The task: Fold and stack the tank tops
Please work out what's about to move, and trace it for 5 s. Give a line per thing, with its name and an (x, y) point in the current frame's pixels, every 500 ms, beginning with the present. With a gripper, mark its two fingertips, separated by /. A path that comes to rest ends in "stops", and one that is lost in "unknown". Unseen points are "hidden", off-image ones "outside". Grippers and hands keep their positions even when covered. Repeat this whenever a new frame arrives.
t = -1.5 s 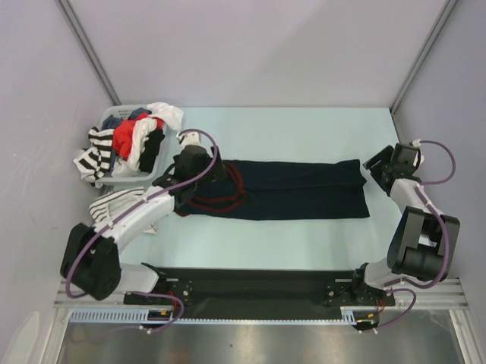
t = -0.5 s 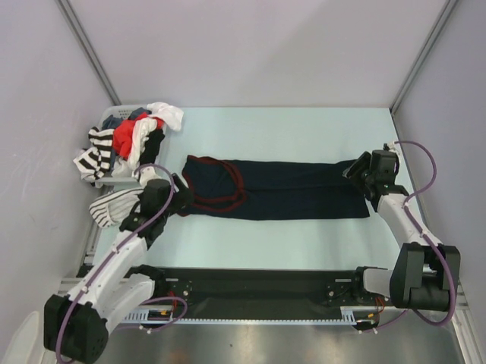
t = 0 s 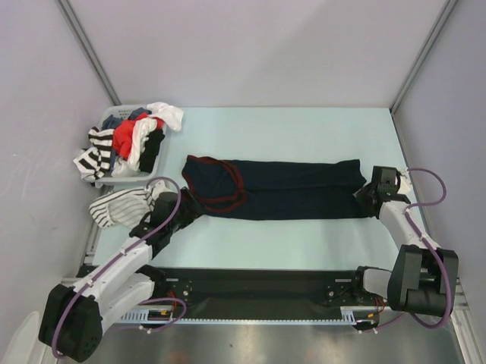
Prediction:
robot's left gripper: (186, 217)/(204, 205) (191, 216)/(208, 203) (193, 201)/(210, 188) (207, 166)/(223, 154) (226, 138)/(245, 128) (200, 149)/(221, 139) (214, 202)/(233, 194) (225, 203)/(237, 197) (228, 198)/(231, 196) (231, 183)/(231, 183) (236, 163)/(236, 163)
robot's right gripper: (359, 197)/(365, 206) (358, 208)/(361, 214) (353, 211)/(353, 211) (306, 233)/(306, 233) (260, 251)/(277, 255) (259, 222)/(277, 221) (282, 171)/(293, 174) (283, 171)/(290, 173) (280, 168)/(285, 169) (283, 169)/(283, 169) (291, 170)/(291, 170)

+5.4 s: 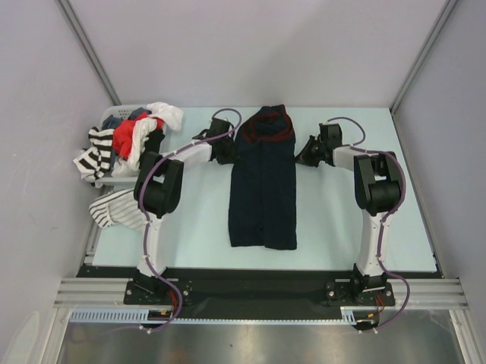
robot's left gripper: (236, 162)/(236, 162) (221, 167)/(235, 163) (222, 216)/(239, 216) (223, 238)/(240, 238) (232, 239)/(244, 239) (238, 241)/(238, 241) (231, 244)/(231, 244) (220, 246)/(237, 246) (228, 245)/(235, 245) (232, 244)/(232, 244) (236, 227)/(236, 227)
robot's right gripper: (295, 161)/(295, 161) (298, 164)/(305, 168) (294, 208)/(305, 211) (296, 234)/(303, 236) (294, 240)/(301, 242) (298, 246)/(298, 246) (301, 250)/(301, 250) (295, 251)/(304, 253) (300, 247)/(302, 248) (298, 242)/(298, 242) (295, 223)/(295, 223)

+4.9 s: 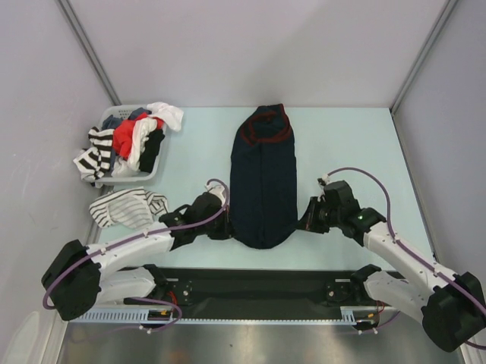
navy tank top with red trim: (264, 177) (264, 168) (264, 159) (264, 156) stops
robot's left gripper: (236, 233)/(236, 233) (236, 209)/(236, 209) (236, 184)/(236, 184) (237, 171)/(237, 171) (236, 165)/(236, 165) (235, 161)/(235, 161) (227, 161)/(245, 157) (228, 157)/(244, 154) (233, 194)/(249, 192) (224, 197)/(240, 194) (220, 201)/(236, 198)
robot's right gripper: (296, 227)/(296, 227) (293, 203)/(293, 203) (293, 176)/(293, 176) (291, 164)/(291, 164) (292, 158)/(292, 158) (294, 157)/(294, 157) (289, 148)/(301, 154) (292, 154)/(294, 155) (290, 193)/(291, 193) (295, 187)/(303, 192) (295, 196)/(302, 199)

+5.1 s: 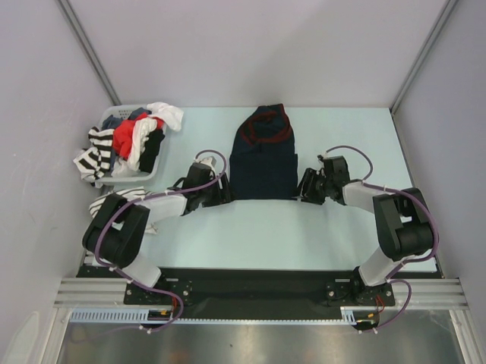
navy tank top with red trim: (264, 154) (264, 154) (264, 154) (264, 154) (263, 157) (261, 176) (264, 195) (265, 190) (266, 179) (266, 176) (267, 172)
robot's left gripper: (220, 201)/(236, 198) (224, 200)/(237, 198) (230, 194)/(239, 193) (227, 197)/(234, 195) (230, 198)/(230, 198) (226, 225)/(226, 225) (231, 247)/(231, 247) (228, 229)/(228, 229) (228, 197)/(228, 197) (232, 176)/(232, 176) (234, 156)/(234, 156)
robot's right gripper: (292, 195)/(301, 199) (294, 200)/(294, 200) (295, 200)/(295, 200) (295, 200)/(295, 200) (295, 202)/(295, 202) (298, 223)/(298, 223) (304, 245)/(304, 245) (306, 222)/(306, 222) (305, 189)/(305, 189) (304, 165)/(304, 165) (301, 145)/(301, 145)

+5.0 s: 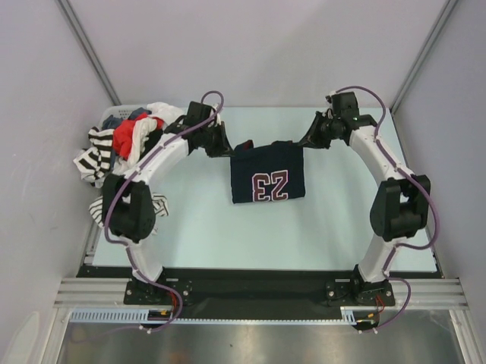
robot's left gripper: (234, 155)/(234, 155) (234, 146)/(234, 146) (234, 149)/(234, 149) (216, 155)/(234, 147) (230, 152)/(246, 148) (247, 141)/(249, 141) (246, 151)/(246, 151) (230, 138)/(244, 132) (265, 172)/(271, 171) (258, 197)/(262, 196) (250, 172)/(255, 171)
robot's right gripper: (300, 144)/(300, 144) (296, 137)/(296, 137) (292, 132)/(292, 132) (291, 135)/(302, 143) (292, 146)/(297, 149) (285, 156)/(285, 156) (281, 175)/(281, 175) (280, 168)/(280, 168) (277, 174)/(277, 174) (280, 184)/(280, 184) (260, 174)/(260, 174)

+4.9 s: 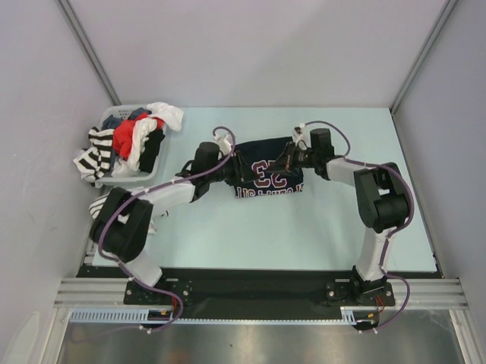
navy tank top with red trim: (267, 168) (267, 168) (267, 168) (267, 169) (267, 169) (267, 169) (267, 168) (267, 168) (267, 168) (289, 172) (358, 185)
robot's left gripper: (255, 178)/(259, 177) (237, 169)/(242, 167) (252, 168)/(256, 167) (253, 189)/(256, 187) (250, 148)/(254, 146) (249, 154)/(252, 152) (227, 141)/(240, 134) (216, 161)/(233, 157) (212, 162)/(229, 158) (211, 163)/(228, 160) (224, 171)/(242, 170)
robot's right gripper: (267, 170)/(267, 170) (251, 188)/(251, 188) (263, 156)/(263, 156) (272, 138)/(272, 138) (278, 144)/(278, 144) (279, 142)/(279, 142) (286, 124)/(291, 130) (295, 156)/(310, 162) (292, 168)/(303, 170) (320, 176)/(320, 176) (383, 212)/(383, 212)

